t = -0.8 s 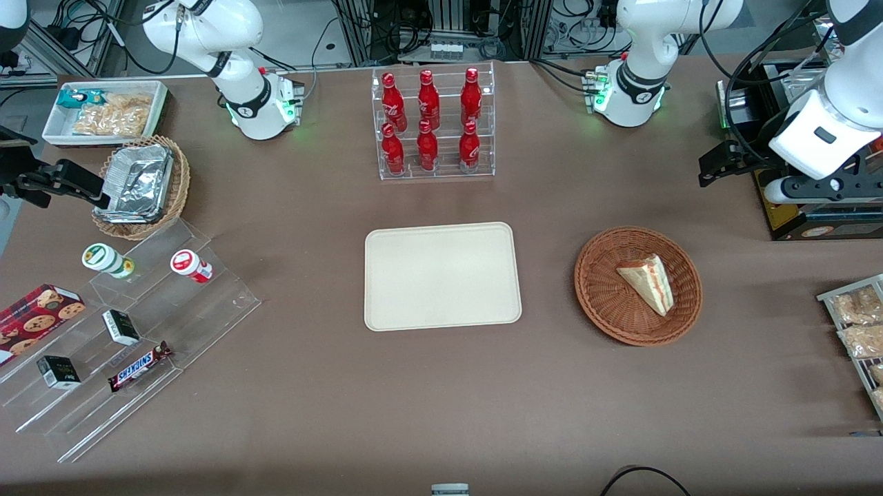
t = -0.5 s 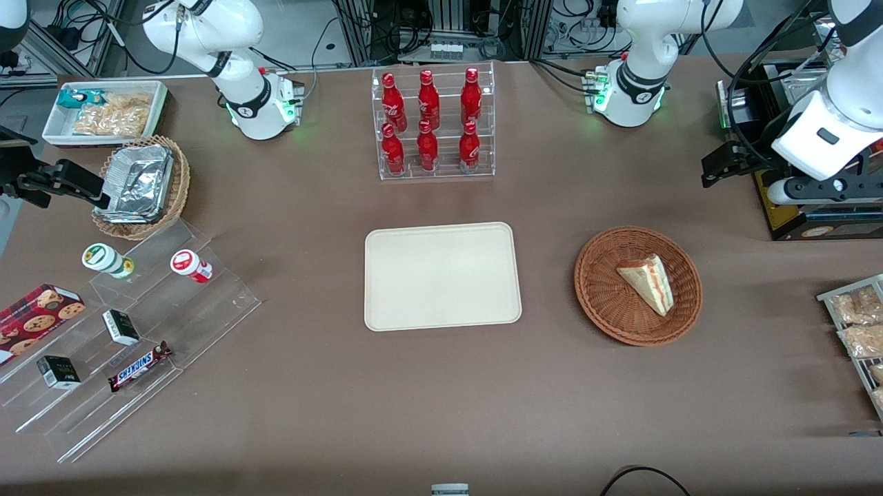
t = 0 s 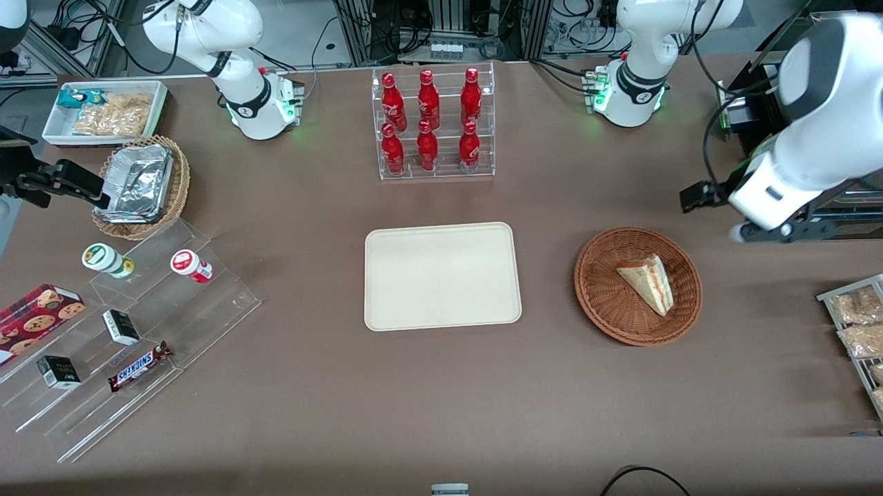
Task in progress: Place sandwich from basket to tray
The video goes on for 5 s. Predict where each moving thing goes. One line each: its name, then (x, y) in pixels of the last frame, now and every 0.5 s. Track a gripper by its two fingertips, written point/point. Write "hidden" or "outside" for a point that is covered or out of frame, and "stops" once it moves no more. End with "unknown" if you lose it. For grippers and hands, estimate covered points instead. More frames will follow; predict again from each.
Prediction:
triangular sandwich: (647, 282) (647, 282) (647, 282) (647, 282) (642, 281) (634, 280) (626, 278) (581, 277) (506, 276) (461, 276) (444, 277)
right gripper: (745, 236)/(797, 236) (691, 276)/(737, 274) (673, 281)/(708, 274) (655, 286)/(679, 274) (642, 287)/(662, 276) (632, 287)/(653, 278) (621, 286)/(644, 280) (575, 285)/(597, 281) (497, 285)/(517, 282) (452, 285)/(472, 282) (435, 285)/(457, 282)

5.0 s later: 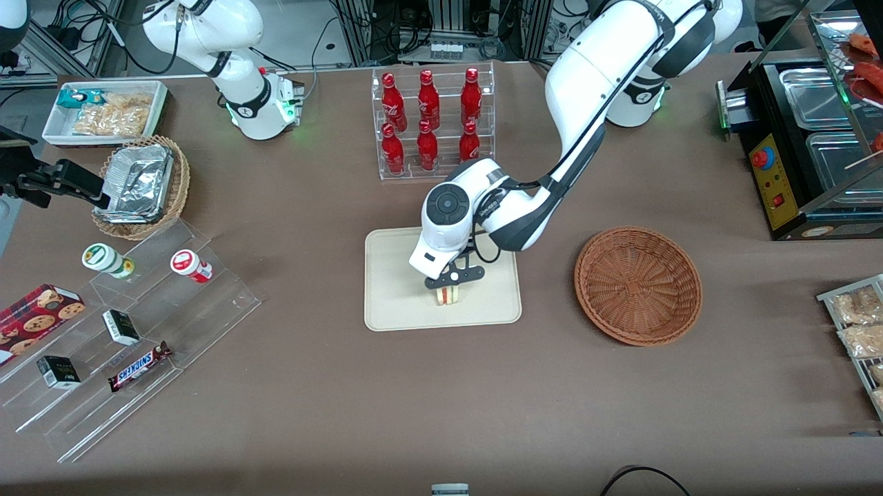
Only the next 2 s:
right gripper: (435, 285)/(457, 282) (437, 287)/(465, 282) (508, 289)/(543, 283) (579, 291)/(621, 284) (617, 292)/(662, 284)

